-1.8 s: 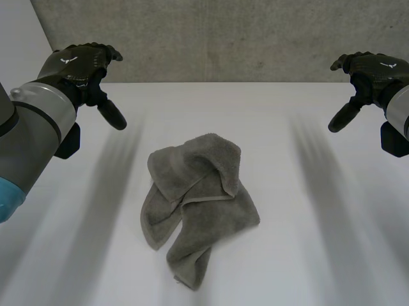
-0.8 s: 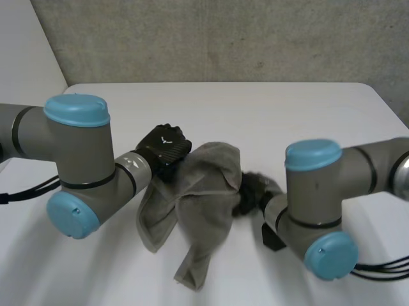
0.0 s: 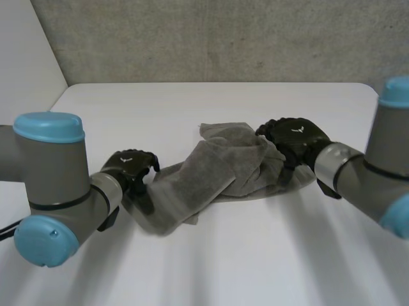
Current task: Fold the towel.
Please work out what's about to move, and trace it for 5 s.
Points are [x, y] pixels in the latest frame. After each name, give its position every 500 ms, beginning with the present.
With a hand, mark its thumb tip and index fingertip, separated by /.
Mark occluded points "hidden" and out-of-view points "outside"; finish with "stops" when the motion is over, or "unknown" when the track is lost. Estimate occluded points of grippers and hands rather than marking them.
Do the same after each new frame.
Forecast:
gray towel: [220, 173] [220, 173] [226, 171] [222, 172] [220, 172] [220, 177] [203, 72] [209, 143] [212, 166] [211, 163] [210, 163]
left five-fingered robot hand: [150, 212]/[158, 170] [173, 222]/[185, 170] [169, 212]/[178, 185] [150, 206]/[158, 180] [141, 203]/[149, 178] [130, 195]/[141, 170] [98, 66]/[105, 46] [124, 164]/[134, 144] [127, 170]/[144, 146] [115, 176]/[127, 144] [150, 176]/[161, 141]
right five-fingered robot hand: [282, 185]/[257, 133] [300, 202]/[281, 154] [297, 180]/[283, 157] [296, 182]/[282, 164] [296, 183]/[282, 166] [313, 178]/[295, 163] outside [309, 175]/[293, 157] [311, 169]/[296, 151] [310, 175]/[294, 157] [309, 180]/[293, 162]

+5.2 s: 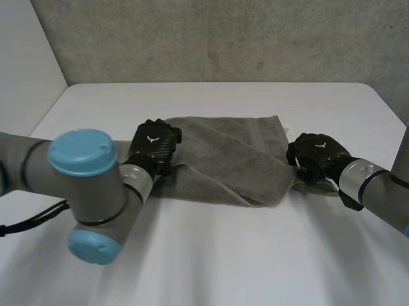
gray towel: [210, 163] [210, 163] [215, 166] [216, 169] [217, 171] [216, 171] [212, 170] [211, 161] [212, 146] [214, 142] [224, 171]
left five-fingered robot hand: [168, 175]/[179, 140] [160, 174]/[164, 148] [126, 189]/[135, 164] [115, 182]/[123, 160] [108, 170]/[115, 150] [106, 173]/[114, 153] [103, 185]/[114, 166] [106, 181]/[117, 161] [112, 165]/[124, 145] [114, 161]/[127, 139] [107, 188]/[125, 165]
right five-fingered robot hand: [309, 182]/[292, 164] [311, 184]/[295, 166] [321, 184]/[305, 165] [320, 204]/[300, 159] [318, 233]/[297, 186] [318, 228]/[300, 188] [334, 200]/[315, 175] [336, 181]/[318, 162] [328, 167]/[311, 149] [334, 159]/[317, 142] [372, 168]/[353, 150]

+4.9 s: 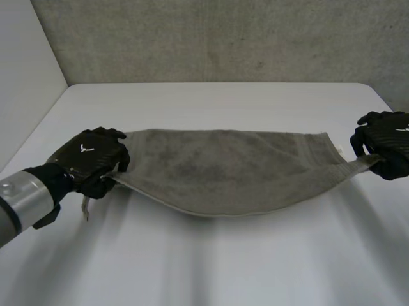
gray towel: [224, 171] [227, 170] [227, 154] [227, 159] [227, 160] [227, 160] [247, 163] [261, 168] [233, 169] stops
left five-fingered robot hand: [103, 194]/[123, 170] [121, 165]/[134, 145] [129, 141]/[141, 119] [136, 149]/[150, 112] [135, 165]/[148, 116] [133, 176]/[146, 120] [132, 178]/[145, 122] [133, 179]/[146, 122] [148, 181]/[162, 126] [201, 193]/[217, 142] [190, 181]/[193, 133]
right five-fingered robot hand: [380, 173]/[360, 156] [344, 150]/[325, 128] [328, 135]/[317, 112] [325, 134]/[315, 105] [332, 169]/[316, 134] [338, 187]/[321, 156] [366, 158]/[353, 137] [332, 140]/[318, 116] [203, 176]/[187, 153] [268, 200]/[251, 170] [297, 207]/[280, 179]

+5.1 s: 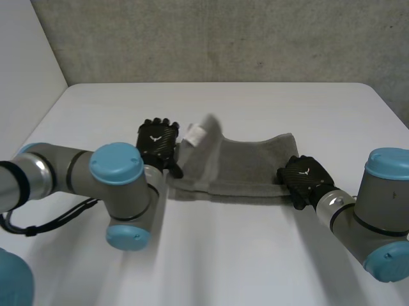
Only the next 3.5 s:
gray towel: [233, 167] [242, 172] [235, 175] [224, 177] [217, 178] [212, 178] [207, 179] [205, 180]
left five-fingered robot hand: [180, 176]/[177, 128] [156, 183]/[158, 130] [164, 174]/[167, 120] [180, 161]/[182, 106] [188, 167]/[190, 114] [192, 186]/[195, 137] [186, 183]/[191, 131] [178, 172]/[185, 117]
right five-fingered robot hand: [298, 207]/[281, 180] [304, 177]/[287, 152] [285, 175]/[268, 140] [260, 180]/[244, 132] [246, 185]/[230, 135] [238, 191]/[223, 145] [239, 178]/[225, 130] [243, 163]/[230, 110]

